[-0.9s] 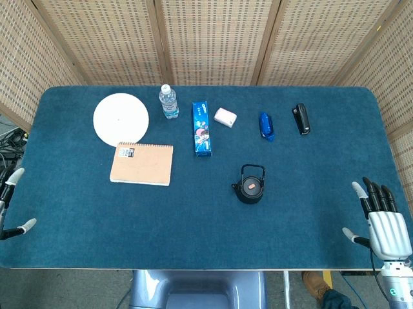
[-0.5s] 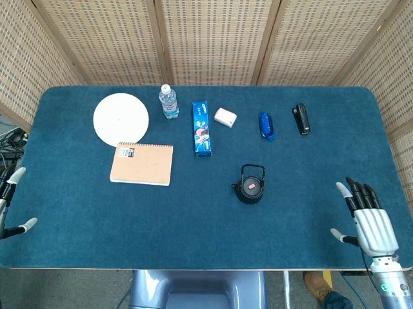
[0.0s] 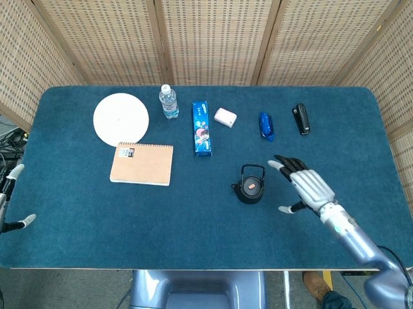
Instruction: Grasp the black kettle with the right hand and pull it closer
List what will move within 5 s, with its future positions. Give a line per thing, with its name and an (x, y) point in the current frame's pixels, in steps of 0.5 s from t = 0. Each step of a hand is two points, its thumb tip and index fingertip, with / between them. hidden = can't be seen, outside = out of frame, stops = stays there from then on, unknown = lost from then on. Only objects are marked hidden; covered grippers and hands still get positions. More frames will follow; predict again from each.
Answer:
black kettle: (250, 187) (250, 187) (250, 187) (250, 188) (250, 193) (251, 197) stops
right robot hand: (279, 208)/(268, 162) (245, 181)/(236, 150) (249, 177)/(241, 154) (252, 179)/(242, 167) (254, 191)/(242, 180) (258, 207)/(242, 189) (253, 232)/(242, 204) (247, 238)/(243, 208) (252, 236)/(249, 208) (252, 239)/(250, 210) (250, 240)/(250, 216)

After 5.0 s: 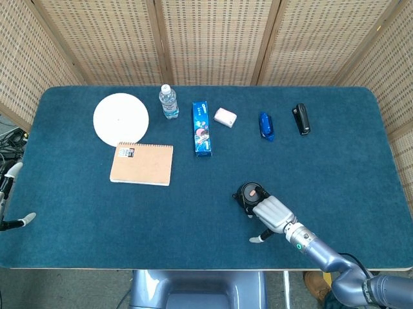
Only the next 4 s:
black kettle: (251, 198) (249, 198) (244, 202) (242, 202) (246, 197) (252, 193) (254, 192) (250, 192) (244, 191)
right robot hand: (250, 240)/(250, 216) (244, 234)/(257, 221) (234, 219)/(255, 209) (230, 212)/(254, 203) (234, 205)/(254, 202) (241, 195)/(256, 201) (242, 194)/(257, 200) (237, 194)/(253, 200) (230, 193)/(246, 199)

